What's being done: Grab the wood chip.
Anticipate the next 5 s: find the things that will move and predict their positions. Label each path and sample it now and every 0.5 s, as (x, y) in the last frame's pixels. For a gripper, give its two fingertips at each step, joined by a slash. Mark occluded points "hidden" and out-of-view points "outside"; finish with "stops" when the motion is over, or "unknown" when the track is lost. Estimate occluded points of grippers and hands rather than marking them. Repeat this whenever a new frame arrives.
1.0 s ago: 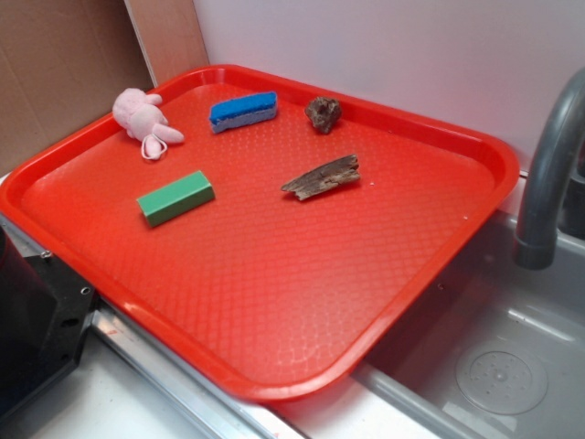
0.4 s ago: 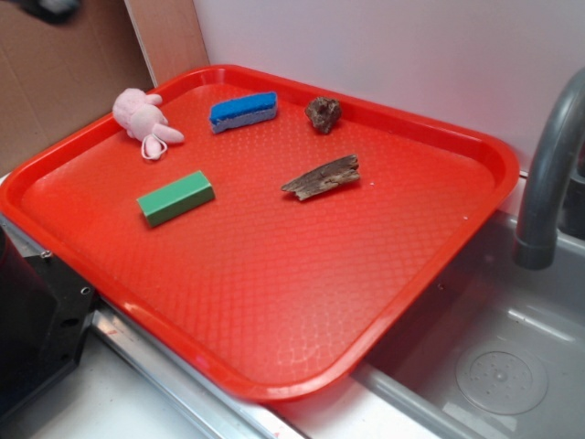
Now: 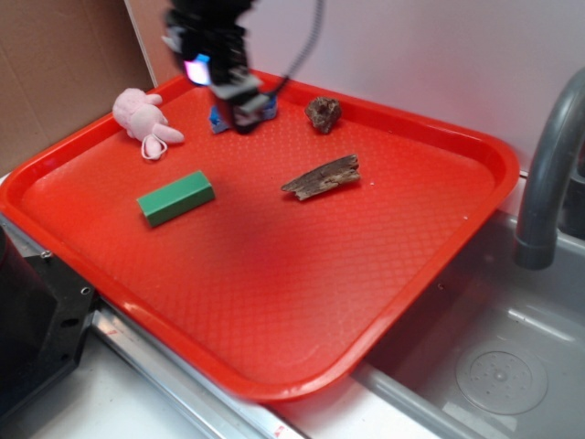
wood chip: (323, 177) (323, 177) (323, 177) (320, 178) (311, 177) (308, 173) stops
robot's right gripper: (221, 83)/(258, 118) (322, 149)/(350, 186) (323, 171)/(350, 208) (323, 176)/(340, 197) (269, 137)/(284, 149) (112, 12)/(131, 12) (219, 75)/(264, 83) (258, 156)/(314, 177) (275, 180)/(323, 200) (271, 168)/(289, 175) (247, 106)/(262, 114)

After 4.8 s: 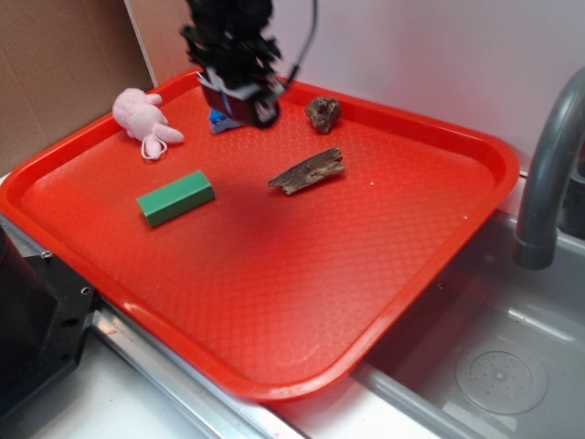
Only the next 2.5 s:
wood chip: (309, 171) (309, 171) (309, 171) (309, 171) (289, 162) (270, 154)
robot's right gripper: (254, 115)/(267, 120) (271, 138)/(294, 159) (292, 157)/(331, 187) (318, 164)/(355, 192) (317, 180)/(339, 196) (241, 119)/(268, 131)

